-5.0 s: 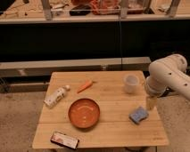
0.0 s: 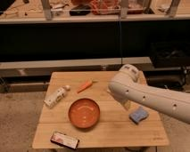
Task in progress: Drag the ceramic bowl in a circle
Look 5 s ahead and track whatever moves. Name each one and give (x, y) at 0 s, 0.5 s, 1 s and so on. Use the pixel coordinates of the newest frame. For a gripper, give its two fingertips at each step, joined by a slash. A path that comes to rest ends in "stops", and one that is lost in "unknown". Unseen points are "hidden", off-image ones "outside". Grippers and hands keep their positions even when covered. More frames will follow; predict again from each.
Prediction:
robot's right gripper: (126, 109)/(108, 94) (124, 111)/(106, 97) (122, 111)/(103, 99) (121, 111)/(101, 102) (120, 111)/(99, 104) (119, 111)/(98, 106) (119, 111)/(98, 107) (118, 110)/(97, 109) (117, 109)/(96, 109) (114, 108)/(94, 109) (112, 107)/(93, 109)

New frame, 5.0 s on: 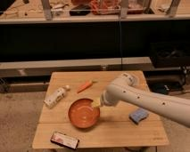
robot's right gripper: (112, 107)/(93, 109) (110, 105)/(92, 108) (109, 104)/(91, 108) (109, 105)/(92, 109) (109, 106)/(93, 111) (108, 107)/(92, 112) (108, 107)/(92, 113) (107, 108)/(91, 113) (107, 108)/(90, 114) (103, 110)/(93, 113) (99, 111)/(95, 112)

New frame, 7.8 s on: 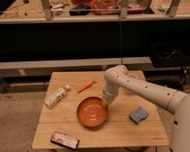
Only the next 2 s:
orange-brown ceramic bowl: (92, 112) (93, 106) (98, 103) (105, 109) (109, 113)
robot's right gripper: (106, 107)/(105, 107) (107, 102)/(106, 102) (111, 101)/(110, 101) (122, 107)/(121, 107) (125, 116)/(124, 116)

